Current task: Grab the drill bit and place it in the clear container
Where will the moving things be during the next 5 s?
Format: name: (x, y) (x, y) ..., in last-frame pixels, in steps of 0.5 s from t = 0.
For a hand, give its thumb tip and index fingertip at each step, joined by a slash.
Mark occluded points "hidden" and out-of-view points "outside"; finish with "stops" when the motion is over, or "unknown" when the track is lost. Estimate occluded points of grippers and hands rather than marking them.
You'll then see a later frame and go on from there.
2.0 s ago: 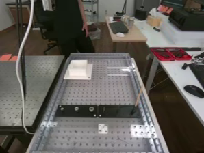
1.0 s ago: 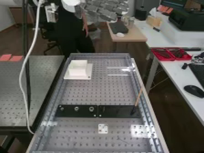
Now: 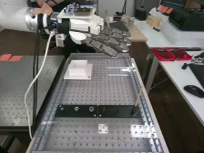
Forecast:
five-fingered robot hand: (108, 39)/(130, 34) (110, 66)/(132, 68) (112, 86)/(132, 92) (114, 96)/(132, 103) (116, 101)/(129, 105) (118, 104)/(128, 106) (118, 106)/(127, 108) (118, 106)/(127, 109) (118, 107)/(125, 109) (118, 107)/(123, 109) (117, 107)/(120, 108)
human hand in black glove on the left: outside (82, 9)/(88, 12) (83, 15)/(88, 18) (85, 19)/(90, 22) (88, 22)/(93, 26) (90, 24)/(95, 28) (90, 24)/(96, 28) (91, 25)/(96, 28) stops

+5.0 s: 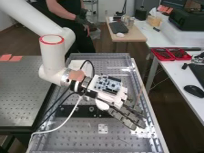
small thin drill bit: hidden hidden hidden hidden (122, 75) (119, 65) (115, 49) (115, 47) (116, 45) (118, 60) (120, 68)
five-fingered robot hand: (117, 107)/(120, 108) (117, 107)/(120, 108) (118, 100)/(121, 101) (119, 88)/(122, 89) (119, 76)/(123, 77) (117, 62)/(121, 62) (113, 47)/(117, 46) (114, 45)/(117, 45) (114, 43)/(117, 43) (117, 57)/(120, 57) (116, 60)/(126, 62)
human hand in black glove on the left: (91, 25)/(95, 28) (91, 25)/(95, 28) (91, 22)/(95, 24) (91, 16)/(94, 17) (91, 9)/(94, 10) (90, 5)/(93, 4) (89, 2)/(93, 1) (91, 5)/(94, 4) (92, 8)/(95, 8) (93, 13)/(96, 13) (92, 14)/(97, 14)

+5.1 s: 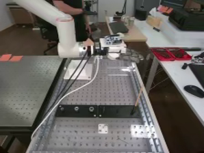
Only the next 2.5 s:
five-fingered robot hand: (116, 60)/(127, 62) (118, 52)/(135, 48) (120, 46)/(141, 35) (120, 43)/(143, 32) (120, 42)/(143, 32) (121, 40)/(143, 30)
human hand in black glove on the left: (92, 14)/(98, 14) (91, 10)/(97, 9) (90, 6)/(96, 5) stops
bare human hand on the right: (86, 30)/(90, 35) (98, 27)/(102, 30) (107, 24)/(112, 26) (104, 21)/(108, 24) (103, 21)/(107, 23) (96, 20)/(100, 22)

